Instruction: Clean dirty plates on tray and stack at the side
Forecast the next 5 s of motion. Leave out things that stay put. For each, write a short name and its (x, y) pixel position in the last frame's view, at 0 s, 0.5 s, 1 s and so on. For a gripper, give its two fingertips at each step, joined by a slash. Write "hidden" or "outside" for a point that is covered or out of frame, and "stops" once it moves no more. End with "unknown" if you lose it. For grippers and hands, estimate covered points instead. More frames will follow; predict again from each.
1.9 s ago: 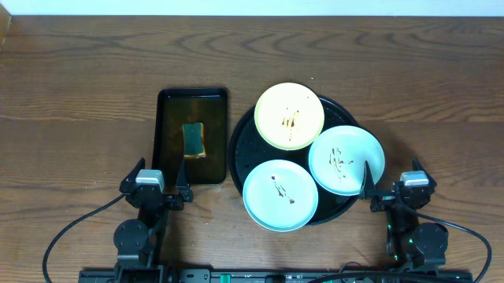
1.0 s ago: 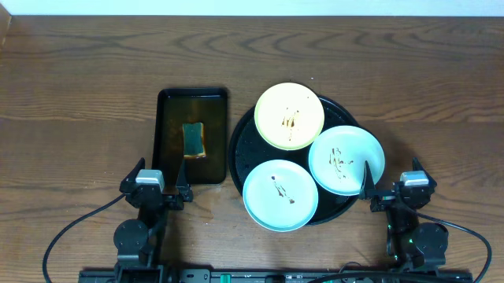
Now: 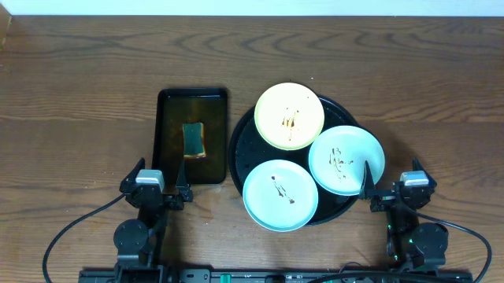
robot's left gripper: (144, 160)/(182, 162) (144, 160)/(182, 162) (144, 160)/(182, 162) (144, 160)/(182, 162) (144, 160)/(182, 162) (144, 161)/(182, 162) (145, 164)/(182, 163) (151, 160)/(187, 155) (158, 127)/(192, 122) (178, 135)/(207, 135) (186, 142)/(200, 142)
robot's right gripper: (367, 162)/(411, 159) (367, 162)/(411, 159) (367, 162)/(411, 159) (367, 162)/(411, 159) (366, 147)/(410, 142) (369, 137)/(416, 131) (361, 145)/(404, 141) (359, 135)/(401, 133) (380, 136)/(421, 142) stops

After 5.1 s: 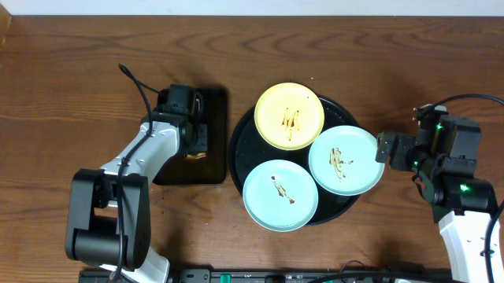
green and orange sponge: (194, 141) (195, 141) (194, 136) (192, 131) (187, 115) (182, 98) (207, 127) (254, 118) (331, 129) (352, 161) (330, 147)
yellow plate: (289, 116) (289, 116) (285, 116) (281, 115) stops
robot's left gripper: (188, 142)/(198, 142) (191, 144)/(194, 144) (192, 144)/(193, 144) (189, 133)/(190, 133) (182, 113)/(184, 112) (177, 103)/(178, 103) (195, 139)/(196, 139) (251, 120)/(252, 120) (331, 134)/(332, 135) (352, 168)/(353, 169) (319, 130)/(320, 130)
robot's right gripper: (379, 136)/(420, 142) (377, 148)/(400, 153) (372, 154)/(384, 157) (377, 155)/(377, 155) stops

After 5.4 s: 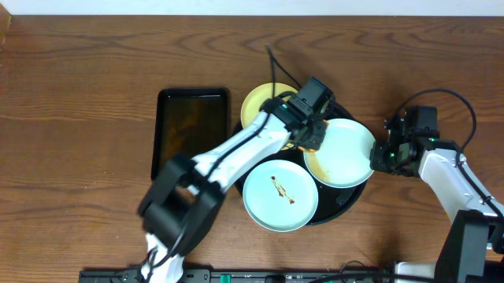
green and orange sponge: (313, 136) (272, 127) (230, 118) (205, 113) (205, 113) (205, 113) (205, 113) (205, 113) (209, 116) (232, 132) (256, 160)
pale green plate: (340, 153) (346, 149) (351, 145) (367, 136) (357, 129) (376, 124) (412, 129) (439, 143) (429, 142) stops
robot's left gripper: (311, 135)/(312, 135) (246, 115)/(247, 116) (199, 110)/(200, 110) (199, 110)/(200, 110) (199, 110)/(201, 110) (199, 110)/(201, 110) (199, 110)/(201, 110) (199, 110)/(201, 110) (202, 111)/(204, 111) (232, 135)/(233, 135) (254, 161)/(256, 162)
robot's right gripper: (373, 159)/(377, 160) (369, 158)/(377, 160) (370, 158)/(370, 158) (406, 137)/(406, 137) (375, 117)/(375, 117) (398, 120)/(398, 120) (457, 144)/(457, 144) (465, 156)/(473, 165) (379, 153)/(388, 160) (313, 182)/(325, 183) (314, 195)/(317, 195)

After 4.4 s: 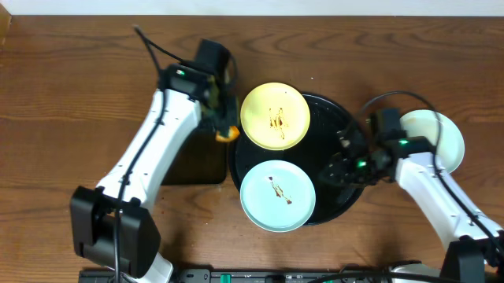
green and orange sponge: (227, 127) (251, 154) (266, 166) (282, 171) (296, 180) (304, 187) (289, 182) (269, 175) (241, 154) (215, 144) (213, 143)
light blue plate: (277, 196) (282, 197) (286, 190) (287, 185) (288, 185) (288, 185) (288, 185) (288, 185) (291, 185) (289, 185) (304, 175)
robot's left gripper: (225, 125)/(226, 125) (250, 158)/(252, 159) (266, 166)/(267, 166) (279, 166)/(280, 166) (297, 184)/(298, 185) (302, 187)/(303, 187) (283, 168)/(284, 168) (264, 174)/(265, 174) (235, 151)/(237, 151) (207, 140)/(208, 140) (207, 141)/(208, 140)
robot's right gripper: (320, 176)/(332, 178) (312, 196)/(318, 197) (320, 188)/(320, 188) (321, 184)/(321, 184) (322, 184)/(322, 184) (322, 184)/(322, 184) (322, 185)/(322, 185) (322, 186)/(322, 186) (322, 187)/(326, 187) (322, 184)/(322, 184) (341, 162)/(341, 162)

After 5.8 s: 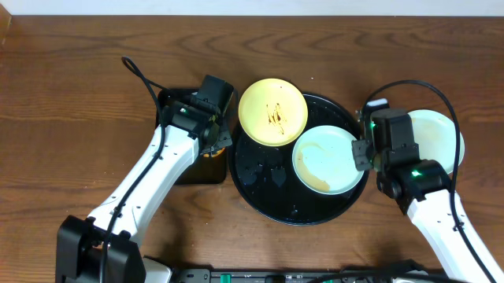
light blue plate: (328, 160) (327, 159) (326, 158) (322, 156) (313, 166) (312, 165) (311, 164) (311, 164) (311, 164) (312, 161) (313, 157)
yellow plate: (272, 112) (272, 112) (272, 112) (266, 112) (264, 111) stops
robot's right gripper: (367, 138)/(371, 137) (351, 178)/(360, 179) (346, 187)/(355, 190) (342, 175)/(351, 177) (346, 176)/(346, 176) (345, 170)/(345, 170) (353, 147)/(353, 147) (342, 146)/(359, 146) (339, 153)/(349, 153) (341, 158)/(341, 158) (345, 156)/(345, 156)

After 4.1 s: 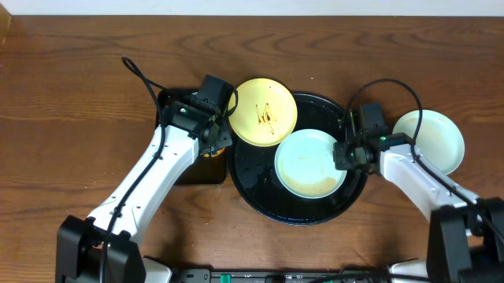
light blue plate: (311, 164) (312, 160) (313, 156) (322, 142) (330, 127) (341, 119) (357, 111) (407, 119) (429, 141) stops
robot's right gripper: (338, 156)/(348, 156) (341, 158)/(341, 158) (346, 154)/(346, 154) (375, 131)/(375, 131) (368, 115)/(368, 115) (366, 109)/(366, 109) (388, 106)/(388, 106) (470, 137)/(470, 137) (428, 123)/(438, 129) (312, 97)/(327, 95) (291, 117)/(296, 118)

